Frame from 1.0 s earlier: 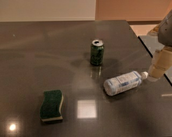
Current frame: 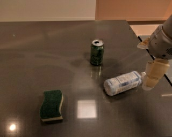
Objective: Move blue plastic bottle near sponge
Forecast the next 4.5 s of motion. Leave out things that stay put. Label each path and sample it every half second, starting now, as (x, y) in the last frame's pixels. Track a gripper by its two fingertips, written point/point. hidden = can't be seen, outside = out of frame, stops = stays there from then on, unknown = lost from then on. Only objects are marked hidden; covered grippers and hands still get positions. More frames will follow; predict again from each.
blue plastic bottle: (124, 83) (124, 83) (124, 83) (125, 83) (126, 85) (123, 83) (114, 84) (103, 87) (95, 91) (90, 93)
robot gripper: (138, 47)/(146, 89) (132, 52)/(143, 93) (126, 58)/(140, 98) (122, 65)/(135, 99) (121, 75)/(128, 93) (118, 75)/(125, 91) (109, 75)/(116, 92) (98, 77)/(105, 94) (91, 81)/(98, 98) (86, 83)/(93, 100)

